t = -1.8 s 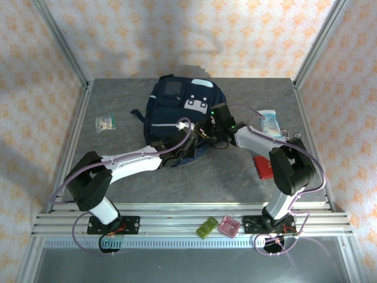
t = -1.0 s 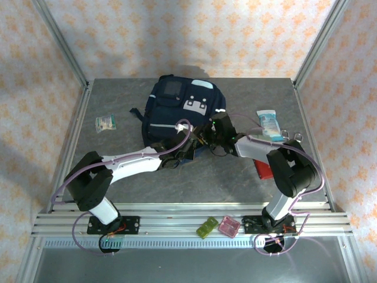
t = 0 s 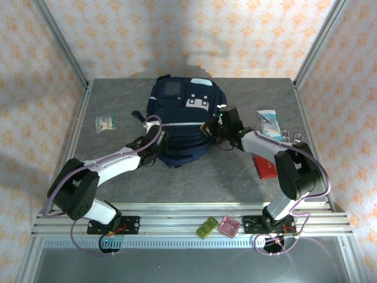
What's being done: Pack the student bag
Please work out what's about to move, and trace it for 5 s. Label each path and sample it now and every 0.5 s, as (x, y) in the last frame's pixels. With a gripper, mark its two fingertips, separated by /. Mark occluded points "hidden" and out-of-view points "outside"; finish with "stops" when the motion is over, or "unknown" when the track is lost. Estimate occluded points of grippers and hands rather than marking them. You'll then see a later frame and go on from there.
red wallet: (265, 166) (265, 166) (265, 166) (265, 166) (265, 166) (265, 166) (265, 166) (264, 166) (255, 167) (243, 167) (243, 167)
left gripper: (167, 149)/(166, 152) (189, 154)/(188, 158) (181, 152)/(180, 155) (171, 149)/(169, 153) (180, 147)/(179, 152) (191, 137)/(191, 142) (194, 134)/(193, 139) (198, 139)/(195, 150) (202, 146)/(200, 158) (213, 153)/(210, 165) (229, 164)/(225, 174)
right gripper: (202, 126)/(202, 130) (203, 115)/(203, 119) (200, 119)/(200, 123) (197, 125)/(196, 128) (196, 120)/(196, 124) (199, 117)/(200, 124) (213, 121)/(213, 129) (248, 147)/(252, 155) (238, 155)/(245, 163) (235, 149)/(240, 157) (243, 164)/(248, 170)

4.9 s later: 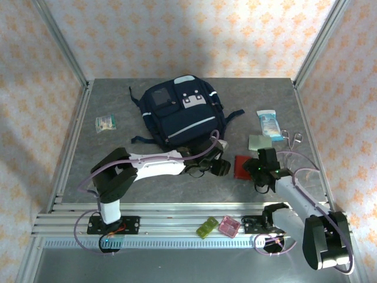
red wallet: (243, 167) (240, 165) (237, 162) (239, 161) (238, 159) (239, 140) (230, 139) (220, 138) (210, 138) (200, 133) (193, 133)
left gripper: (229, 164)/(225, 175) (231, 163)/(227, 173) (232, 163)/(229, 172) (232, 163)/(228, 172) (232, 162)/(228, 172) (220, 137)/(216, 148) (214, 131)/(211, 140) (207, 127)/(205, 133) (201, 123)/(200, 126) (206, 120)/(204, 123) (204, 119)/(203, 121)
right gripper: (243, 165)/(248, 170) (242, 163)/(246, 170) (241, 162)/(245, 169) (238, 163)/(243, 169) (237, 162)/(240, 165) (240, 145)/(241, 148) (231, 143)/(233, 146) (222, 142)/(223, 144) (213, 140)/(214, 143) (201, 132)/(202, 135) (191, 133)/(192, 137)

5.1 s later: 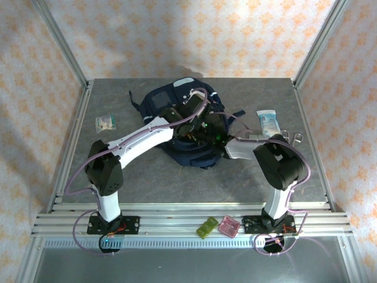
pale green wallet: (260, 143) hidden hidden hidden (238, 155) (239, 156) (236, 158) (233, 161) (234, 160) (235, 159) (238, 152)
left gripper: (203, 119)/(202, 121) (203, 119)/(200, 125) (202, 120)/(198, 129) (205, 125)/(200, 137) (217, 135)/(211, 149) (239, 140)/(234, 150) (237, 143)/(232, 154) (235, 147)/(230, 157) (234, 145)/(229, 156) (233, 142)/(229, 153) (220, 125)/(216, 139)
right gripper: (188, 133)/(190, 138) (209, 136)/(213, 142) (230, 139)/(235, 146) (237, 146)/(242, 153) (231, 157)/(237, 164) (241, 161)/(246, 170) (242, 160)/(247, 172) (242, 159)/(247, 173) (241, 157)/(246, 169) (240, 156)/(243, 162) (241, 148)/(242, 151)

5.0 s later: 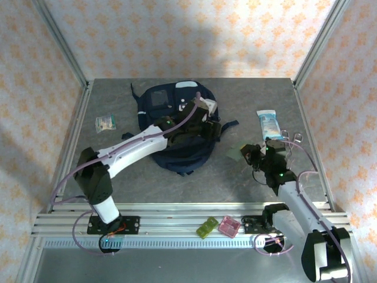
navy blue backpack: (178, 125) (178, 125) (178, 125) (179, 125) (185, 124) (188, 124) (190, 124) stops
red wallet: hidden hidden hidden hidden (190, 133) (192, 133) (196, 132) (196, 132) (197, 133) hidden hidden
pale green wallet: (238, 152) (236, 150) (235, 148) (231, 146) (216, 139) hidden hidden (205, 124) hidden hidden hidden
left gripper: (220, 125)/(216, 139) (207, 137)/(202, 147) (197, 145)/(193, 152) (198, 143)/(196, 146) (206, 127)/(204, 129) (209, 122)/(207, 125) (211, 121)/(209, 124) (212, 120)/(210, 123) (212, 122)/(210, 125) (212, 123)/(210, 130) (202, 121)/(201, 134)
right gripper: (241, 148)/(242, 151) (239, 147)/(240, 150) (238, 145)/(239, 148) (234, 144)/(236, 147) (219, 137)/(220, 140) (214, 130)/(215, 133) (210, 123)/(212, 126) (213, 123)/(214, 130) (212, 122)/(213, 130) (217, 130)/(218, 137) (218, 139)/(219, 146)

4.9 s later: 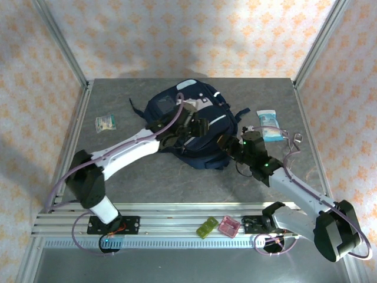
navy blue backpack: (191, 123) (191, 123) (191, 123) (193, 122) (190, 123) (186, 125) (184, 125) (183, 126) stops
left gripper: (208, 121)/(206, 134) (185, 123)/(186, 134) (185, 122)/(186, 131) (183, 127)/(183, 131) (179, 128)/(179, 131) (176, 127)/(176, 131) stops
right gripper: (219, 139)/(220, 145) (215, 141)/(216, 147) (214, 141)/(216, 148) (212, 142)/(213, 148) (209, 133)/(210, 137) (206, 121)/(206, 125) (201, 126)/(202, 132) (197, 136)/(197, 146) (185, 142)/(186, 152) (184, 144)/(185, 152) (182, 146)/(183, 153)

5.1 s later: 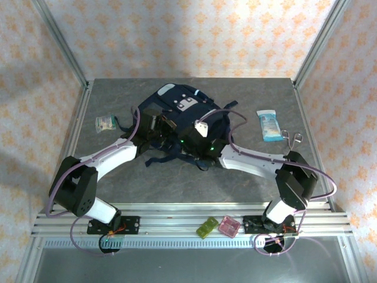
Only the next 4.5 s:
navy blue backpack: (181, 124) (181, 124) (182, 126) (184, 125) (186, 124) (187, 124) (186, 124) (186, 124) (185, 113) (183, 117)
left gripper: (174, 126)/(173, 129) (174, 126)/(173, 129) (175, 127)/(173, 131) (174, 128)/(171, 133) (172, 128)/(168, 136) (177, 133)/(172, 143) (173, 134)/(170, 141) (170, 135)/(168, 139) (165, 120)/(164, 123) (164, 125)/(162, 129)
right gripper: (182, 147)/(183, 153) (185, 150)/(186, 155) (194, 152)/(195, 156) (194, 153)/(195, 157) (186, 154)/(187, 158) (181, 155)/(182, 159) (196, 153)/(197, 157) (211, 152)/(212, 156) (199, 155)/(199, 162) (201, 139)/(202, 145)

